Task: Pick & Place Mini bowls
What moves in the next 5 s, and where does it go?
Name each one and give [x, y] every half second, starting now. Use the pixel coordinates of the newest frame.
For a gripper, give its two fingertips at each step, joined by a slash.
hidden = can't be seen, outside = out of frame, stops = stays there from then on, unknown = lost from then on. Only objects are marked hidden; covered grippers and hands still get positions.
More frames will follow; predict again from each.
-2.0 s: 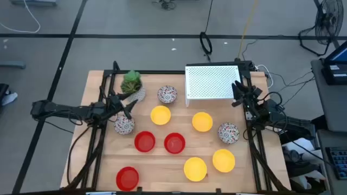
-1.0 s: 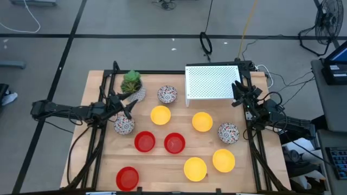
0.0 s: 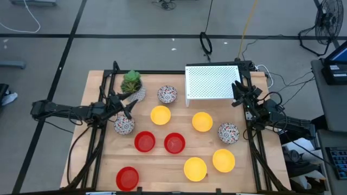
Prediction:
robot's right gripper: [232, 84]/[235, 82] [232, 84]/[235, 82] [232, 84]/[235, 81] [232, 84]/[235, 81] [232, 84]/[235, 81] [230, 86]/[232, 84] [220, 102]/[220, 99] [223, 101]/[222, 97] [223, 101]/[222, 97] [223, 100]/[222, 97] [219, 103]/[219, 99]

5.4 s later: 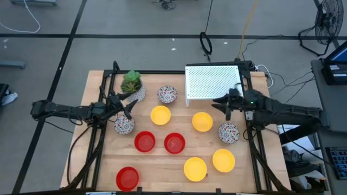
floral patterned mini bowl: [229, 133] [229, 133] [229, 133] [229, 133] [229, 133] [229, 133] [229, 133] [229, 133] [228, 129] [224, 110] [219, 86]
robot's right gripper: [212, 105]/[213, 101] [214, 136]/[216, 133] [215, 143]/[217, 140] [204, 146]/[202, 142] [208, 127]/[209, 123] [218, 134]/[222, 132] [216, 138]/[220, 135] [217, 137]/[221, 134] [219, 135]/[220, 135] [206, 124]/[206, 124] [211, 92]/[211, 92]

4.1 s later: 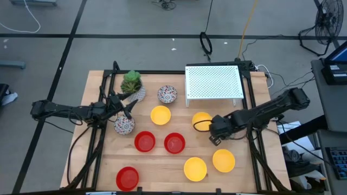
floral patterned mini bowl: [228, 128] [223, 105] [219, 81] hidden hidden hidden hidden hidden hidden [230, 70] [230, 70]
robot's right gripper: [219, 135]/[219, 135] [205, 118]/[205, 118] [214, 88]/[214, 88] [225, 78]/[225, 78] [229, 75]/[229, 75] [228, 74]/[228, 74] [228, 77]/[228, 77] [224, 76]/[224, 76] [223, 78]/[225, 76] [226, 73]/[230, 70] [221, 73]/[224, 69]

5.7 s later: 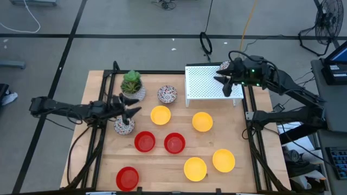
floral patterned mini bowl: [124, 125] [124, 125] [124, 125] [125, 124] [128, 124] [146, 122] [167, 126] [174, 129] [176, 130] stops
robot's left gripper: [141, 101]/[142, 109] [138, 129]/[139, 136] [123, 130]/[128, 136] [121, 135]/[122, 137] [131, 137]/[131, 137] [149, 133]/[149, 133] [168, 132]/[167, 133] [172, 138]/[172, 139] [172, 139]/[171, 140] [173, 139]/[172, 140] [178, 134]/[177, 138]
robot's right gripper: [214, 77]/[216, 73] [211, 78]/[214, 74] [210, 83]/[212, 79] [209, 82]/[211, 78] [208, 82]/[210, 78] [196, 94]/[196, 89] [184, 115]/[183, 110] [181, 129]/[177, 121] [184, 137]/[179, 132] [181, 135]/[181, 135] [181, 134]/[181, 134]

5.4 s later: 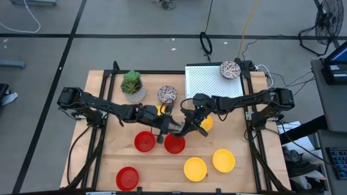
floral patterned mini bowl: [177, 128] [181, 121] [208, 82] [228, 66] [232, 64] [231, 66] [231, 67] stops
robot's left gripper: [181, 127]/[180, 131] [181, 122]/[179, 133] [176, 116]/[175, 128] [176, 109]/[176, 120] [176, 108]/[176, 120] [175, 107]/[175, 119] [175, 108]/[175, 119] [175, 108]/[175, 119] [166, 105]/[168, 115] [169, 96]/[173, 105] [167, 96]/[171, 104]
robot's right gripper: [181, 134]/[181, 134] [183, 127]/[183, 127] [204, 89]/[204, 89] [224, 68]/[224, 68] [223, 69]/[223, 69] [222, 71]/[222, 71] [222, 72]/[222, 72] [222, 72]/[223, 71] [218, 69]/[222, 66] [215, 71]/[219, 68] [215, 71]/[219, 67]

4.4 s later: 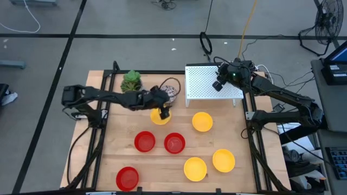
floral patterned mini bowl: [167, 94] [167, 94] [166, 95] [169, 99] [176, 112] [180, 126] [180, 130] [181, 133] [182, 131] [199, 105] [223, 76]
robot's left gripper: [168, 97]/[172, 105] [167, 96]/[172, 104] [168, 99]/[170, 102] [173, 101]/[174, 101] [176, 123]/[176, 123] [177, 135]/[177, 136] [177, 138]/[177, 139] [177, 138]/[177, 140] [182, 131]/[180, 137] [182, 115]/[181, 126] [175, 112]/[176, 122]
robot's right gripper: [216, 71]/[219, 68] [215, 71]/[219, 68] [215, 71]/[219, 67] [214, 72]/[218, 68] [200, 102]/[199, 98] [192, 130]/[188, 124] [187, 136]/[183, 130] [187, 140]/[186, 139] [188, 140]/[188, 140] [200, 115]/[200, 115] [220, 79]/[220, 79]

